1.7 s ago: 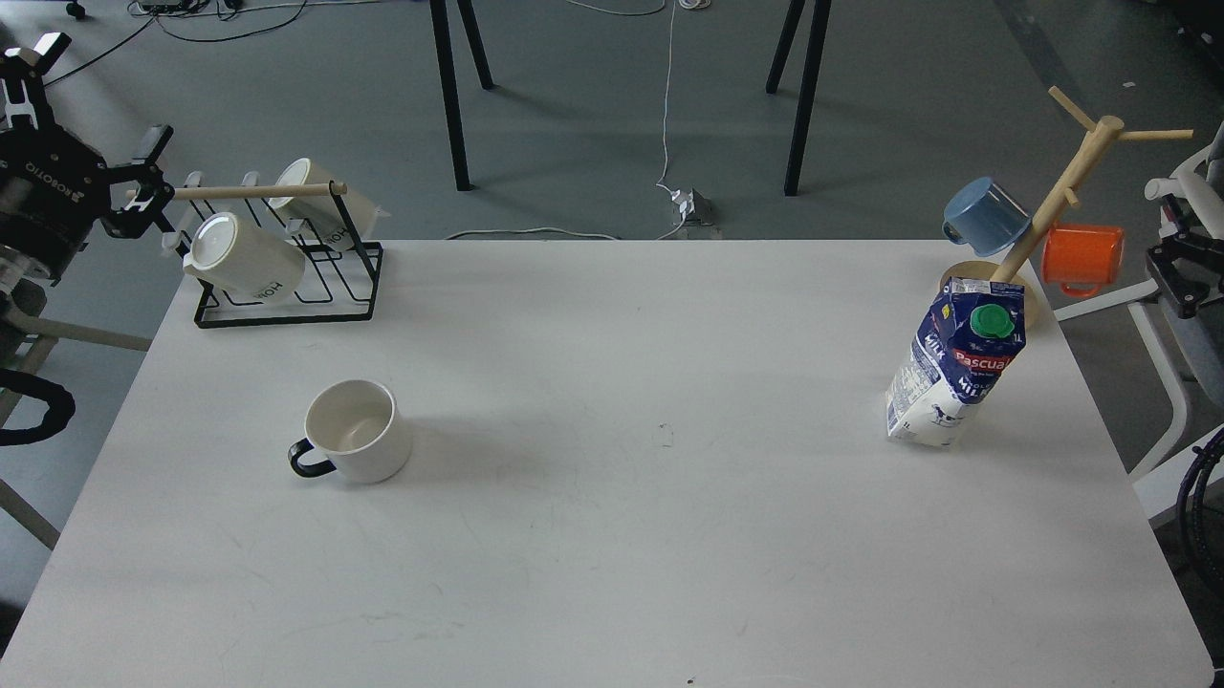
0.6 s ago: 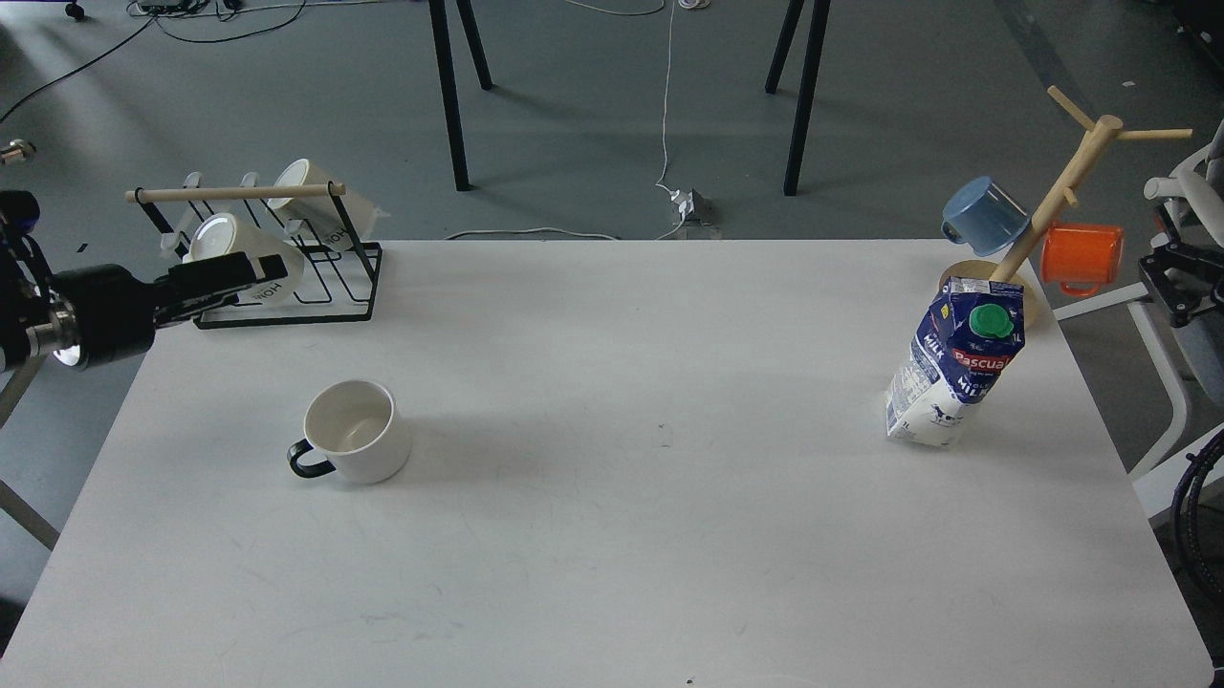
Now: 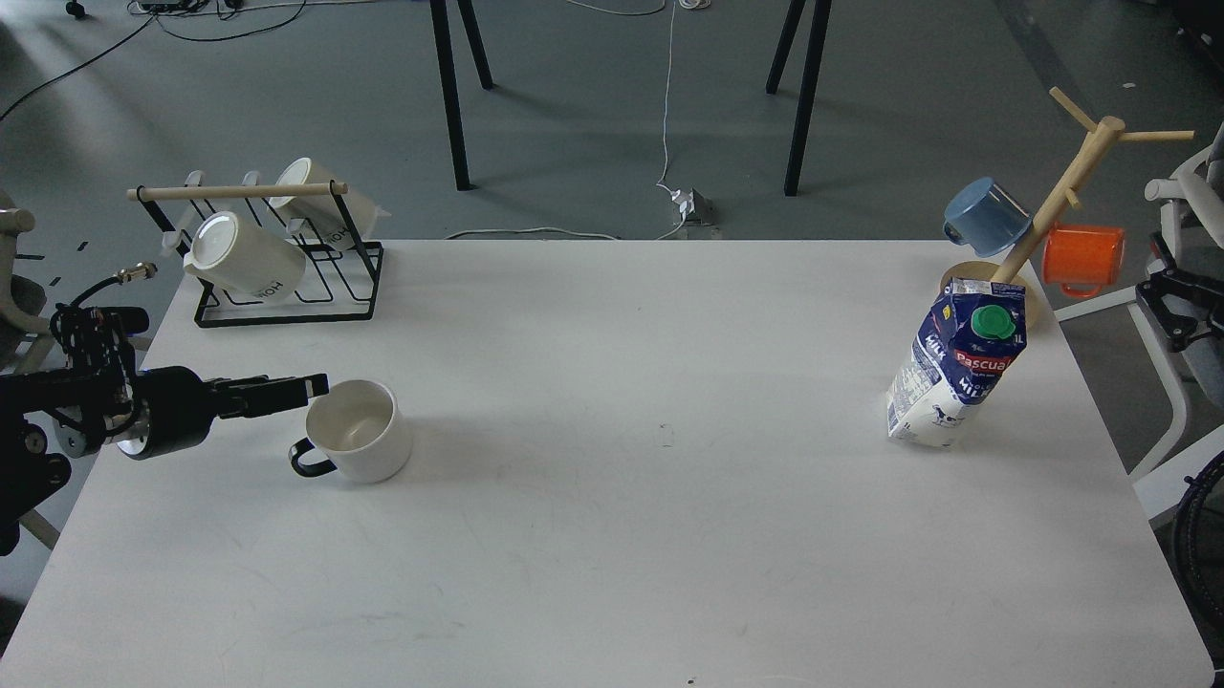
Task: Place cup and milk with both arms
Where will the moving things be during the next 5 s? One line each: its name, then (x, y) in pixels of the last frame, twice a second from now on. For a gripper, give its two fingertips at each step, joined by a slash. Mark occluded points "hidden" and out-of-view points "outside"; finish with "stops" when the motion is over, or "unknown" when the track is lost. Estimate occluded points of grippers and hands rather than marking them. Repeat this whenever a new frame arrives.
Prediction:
white mug with black handle: (354, 430) (355, 427) (355, 424) (386, 377) (480, 361) (602, 418) (618, 431) stops
robot's left gripper: (300, 442)/(241, 421) (324, 463)/(278, 446) (308, 457)/(296, 452) (324, 422)/(324, 422) (520, 374)/(519, 374) (573, 449)/(567, 446) (591, 452)/(567, 437) (530, 278)/(511, 313) (443, 250)/(445, 300) (444, 257)/(447, 307) (438, 268)/(440, 318)
robot's right gripper: outside/(1161, 248) outside/(1163, 253) outside/(1162, 263) outside/(1166, 269) outside/(1194, 277) outside/(1195, 286) outside/(1194, 287) outside/(1181, 409) (1019, 452)/(938, 475) (1001, 411)/(921, 435) (977, 388)/(898, 411)

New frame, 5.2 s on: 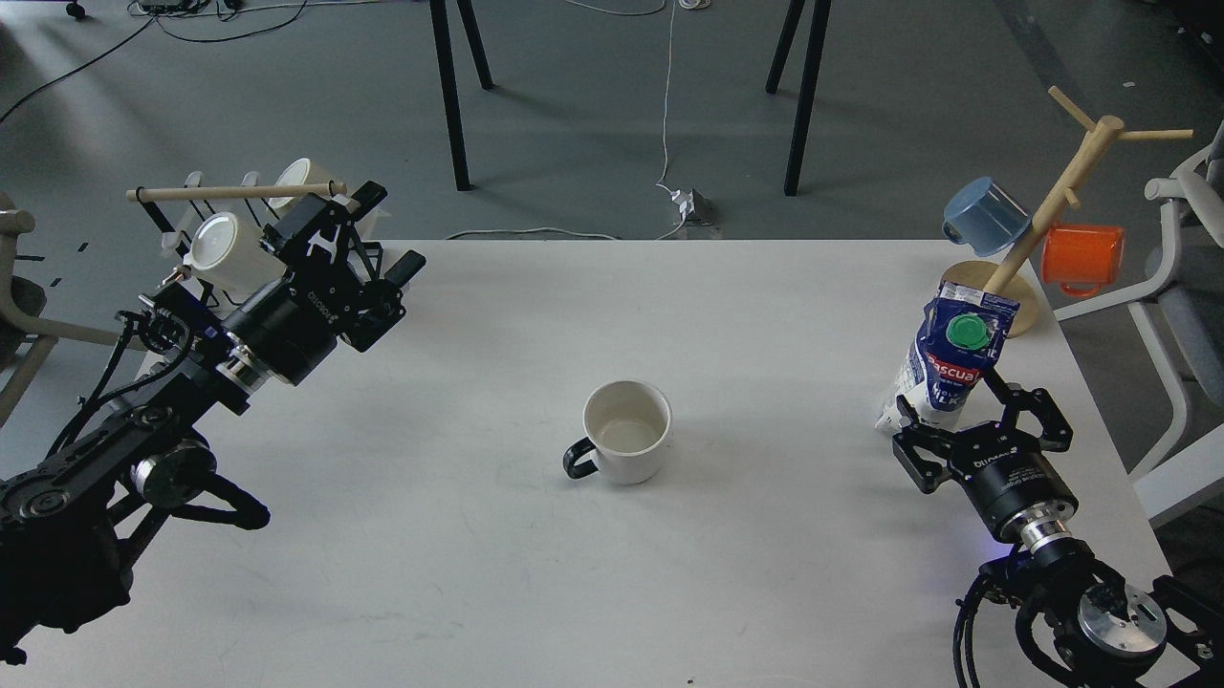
blue and white milk carton: (945, 365) (947, 363) (930, 361) (917, 357) (860, 342) (782, 368) (747, 393) (730, 399) stops
robot's right gripper: (981, 380)/(900, 402) (969, 376)/(891, 396) (940, 381)/(898, 392) (934, 383)/(903, 390) (885, 350)/(856, 359) (798, 391)/(771, 405) (765, 415)/(739, 430) (748, 418)/(722, 435) (751, 419)/(718, 440) (764, 418)/(715, 450) (771, 422)/(712, 459)

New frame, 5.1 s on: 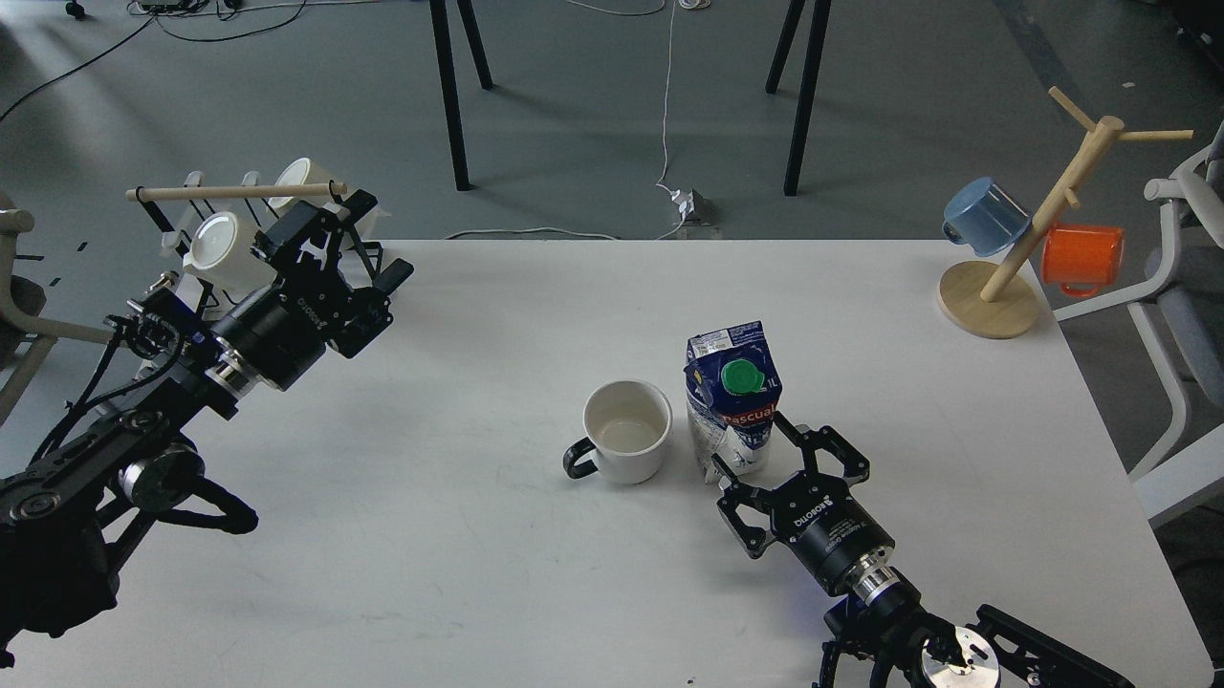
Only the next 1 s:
robot's right gripper: (773, 422)/(711, 461) (778, 426)/(712, 469) (844, 469)/(777, 516)

